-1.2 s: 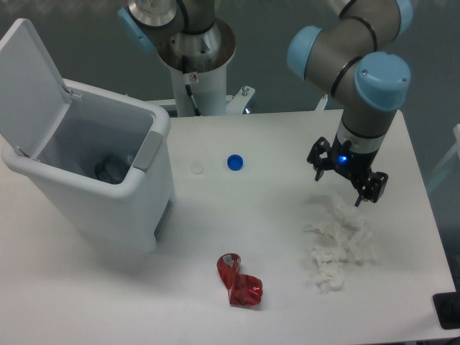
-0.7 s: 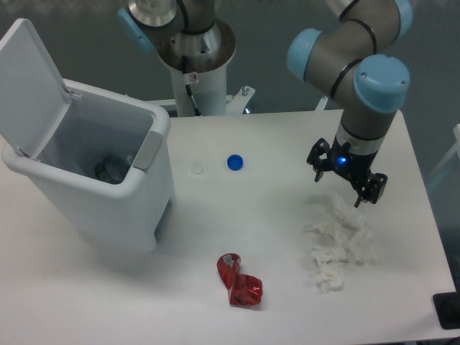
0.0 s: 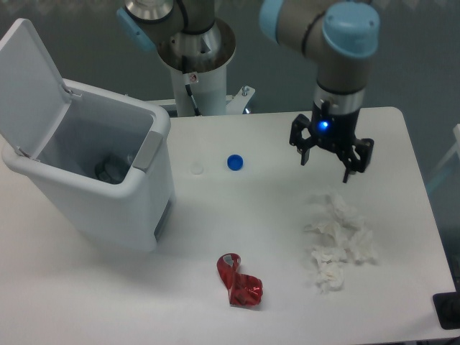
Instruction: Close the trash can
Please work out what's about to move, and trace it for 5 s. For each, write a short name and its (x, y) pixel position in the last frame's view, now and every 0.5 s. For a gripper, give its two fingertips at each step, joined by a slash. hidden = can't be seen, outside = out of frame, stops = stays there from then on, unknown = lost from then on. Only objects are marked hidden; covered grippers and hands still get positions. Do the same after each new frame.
white trash can lid: (29, 87) (29, 87) (29, 87) (29, 87) (29, 87) (29, 87) (31, 88) (36, 92) (43, 96) (53, 103) (66, 112)
gripper: (346, 178)/(305, 161) (241, 121)/(230, 119) (121, 69)/(121, 69) (14, 0)/(14, 0) outside outside (2, 36)/(2, 36) (23, 46)/(23, 46) (34, 55)/(34, 55) (53, 73)/(53, 73) (79, 89)/(79, 89)

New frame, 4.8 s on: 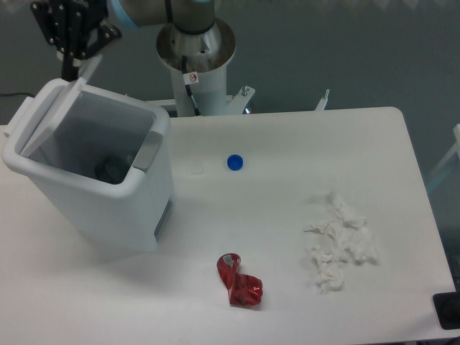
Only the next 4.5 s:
white trash can lid: (61, 107) (73, 117) (80, 127) (84, 132) stops
gripper: (70, 79)/(70, 79) (86, 103)/(86, 103) (101, 119)/(101, 119) (128, 134)/(128, 134) (130, 146)/(130, 146) (131, 147)/(131, 147) (131, 149)/(131, 149) (133, 145)/(125, 142) (266, 166)/(214, 157) (369, 197)/(320, 182)

